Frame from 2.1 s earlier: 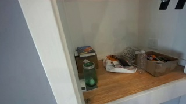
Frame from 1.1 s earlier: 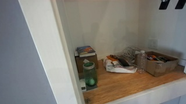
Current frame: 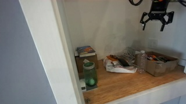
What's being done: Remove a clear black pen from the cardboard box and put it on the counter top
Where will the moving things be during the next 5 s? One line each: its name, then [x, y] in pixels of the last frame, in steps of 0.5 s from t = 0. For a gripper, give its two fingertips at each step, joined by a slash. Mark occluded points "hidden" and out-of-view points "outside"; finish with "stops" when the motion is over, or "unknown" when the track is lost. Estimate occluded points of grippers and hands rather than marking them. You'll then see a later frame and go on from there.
gripper: [161, 32]/[144, 31] [159, 41]/[145, 38] [157, 49]/[144, 46] [156, 49]/[144, 46] [157, 53]/[145, 50] [152, 58]/[144, 55] [149, 59]/[144, 57] [148, 61]/[143, 59] [147, 62]/[142, 61] [146, 62]/[144, 61] [145, 61]/[144, 61]

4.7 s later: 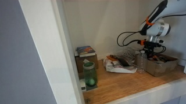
clear black pen: [147, 58] [146, 56] [145, 53] [142, 49] [137, 45] [132, 45] [128, 45] [125, 50] [125, 59] [126, 63] [122, 68]
gripper: [145, 62]/[144, 61] [145, 60]/[143, 59] [145, 56]/[143, 55] [143, 51]/[142, 51] [139, 46]/[137, 45] [131, 46]/[130, 46] [130, 47]/[128, 47] [126, 51]/[124, 51] [129, 62]/[128, 62] [131, 65]/[130, 65] [124, 70]/[123, 71]

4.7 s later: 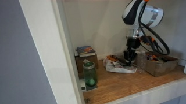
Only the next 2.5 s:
clear black pen: [124, 64] [119, 71] [114, 78] [112, 82] [111, 84] [111, 85]
gripper: [129, 66]/[128, 66] [121, 74]/[120, 74] [119, 81]/[118, 82] [118, 85]/[117, 85] [118, 87]/[117, 87] [116, 78]/[114, 81]

